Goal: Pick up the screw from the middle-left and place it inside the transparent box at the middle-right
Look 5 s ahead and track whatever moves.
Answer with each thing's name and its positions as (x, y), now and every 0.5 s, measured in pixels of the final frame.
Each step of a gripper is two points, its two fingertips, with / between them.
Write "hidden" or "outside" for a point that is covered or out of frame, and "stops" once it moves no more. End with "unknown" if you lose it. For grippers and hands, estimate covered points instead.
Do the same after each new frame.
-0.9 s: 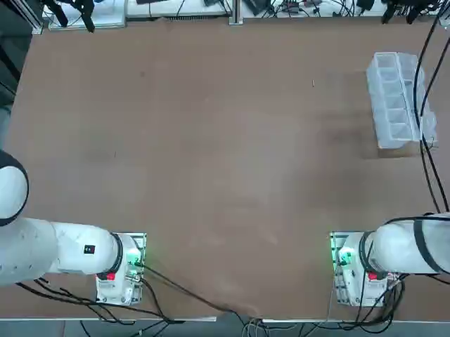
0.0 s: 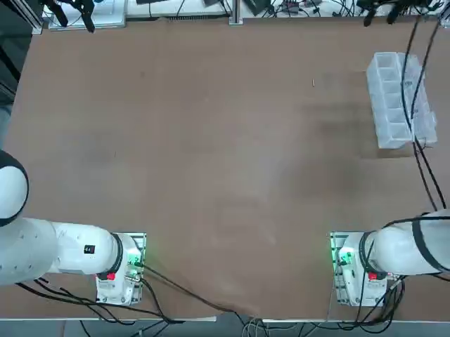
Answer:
right gripper: (366, 25)/(390, 23) (342, 39)/(362, 38) (317, 53)/(334, 53) (315, 63)/(330, 63) (312, 73)/(326, 73) (309, 77)/(322, 77) (308, 80)/(320, 80) (309, 82)/(319, 82) (309, 83)/(319, 83) stops

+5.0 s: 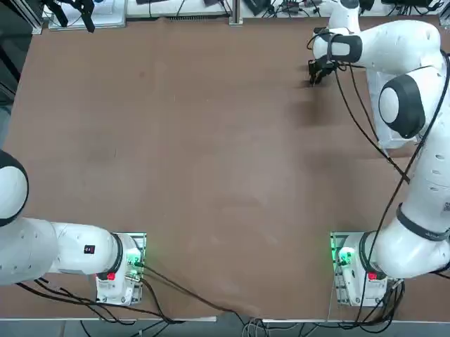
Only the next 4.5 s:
small metal screw: (314, 84) (315, 84) (314, 82) (340, 76) (366, 70) (388, 68) (394, 78) (394, 85) hidden hidden
right gripper: (311, 84)/(316, 84) (313, 83)/(316, 83) (312, 81)/(316, 81) (339, 75)/(342, 75) (365, 69)/(368, 69) (386, 67)/(389, 67) (392, 77)/(395, 77) (392, 84)/(395, 84) (391, 78)/(404, 72) (397, 46)/(416, 38)

